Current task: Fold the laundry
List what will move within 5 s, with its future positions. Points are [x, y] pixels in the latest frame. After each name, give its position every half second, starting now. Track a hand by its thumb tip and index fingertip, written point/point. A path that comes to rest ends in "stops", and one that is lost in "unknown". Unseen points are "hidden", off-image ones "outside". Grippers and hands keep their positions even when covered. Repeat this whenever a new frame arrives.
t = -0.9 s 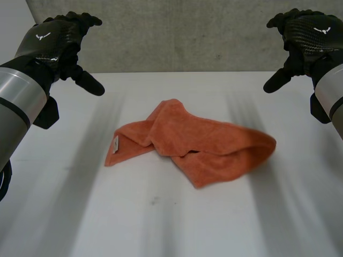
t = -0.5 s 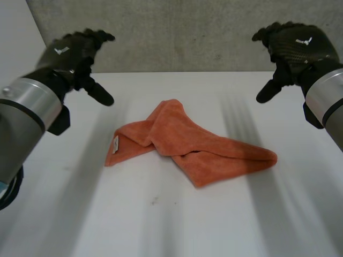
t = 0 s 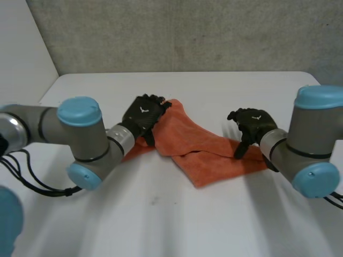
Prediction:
orange towel: [190, 147] [193, 145] [177, 157] [162, 170] [156, 177] [151, 185] [170, 138] [190, 91] [199, 114] [178, 125] [159, 115]
left five-fingered robot hand: [152, 144]/[170, 104] [155, 129]/[163, 108] [150, 173]/[159, 143] [145, 217]/[155, 179] [136, 201]/[146, 167] [126, 185]/[137, 154] [118, 139]/[126, 112] [110, 93]/[115, 70] [107, 101]/[111, 83] [108, 72]/[110, 58] [93, 44]/[93, 31]
right five-fingered robot hand: [237, 156]/[229, 118] [236, 133]/[232, 121] [232, 142]/[225, 127] [228, 150]/[219, 134] [229, 152]/[219, 135] [229, 154]/[219, 136] [236, 116]/[227, 97] [243, 78]/[234, 57] [247, 113]/[239, 83] [251, 166]/[241, 129] [269, 136]/[263, 115]

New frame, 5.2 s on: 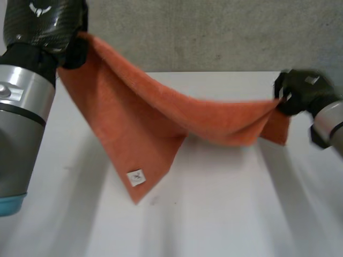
orange towel: [156, 117] [171, 83] [183, 67] [188, 113] [188, 120] [186, 80] [184, 40] [182, 28] [178, 125] [187, 154] [188, 144]
left five-fingered robot hand: [83, 46]/[83, 33] [74, 20]/[75, 15] [71, 22]/[72, 20] [86, 114]/[88, 103] [83, 116]/[84, 106] [64, 75]/[67, 68] [46, 34]/[49, 30] [39, 26]/[43, 23] [79, 152]/[84, 138] [69, 170]/[80, 149] [92, 125]/[100, 97]
right five-fingered robot hand: [280, 108]/[277, 97] [296, 50]/[292, 43] [299, 30]/[293, 24] [261, 142]/[255, 124] [268, 165]/[269, 139] outside outside outside [278, 149]/[267, 131] [305, 167]/[284, 147] [284, 128]/[275, 103]

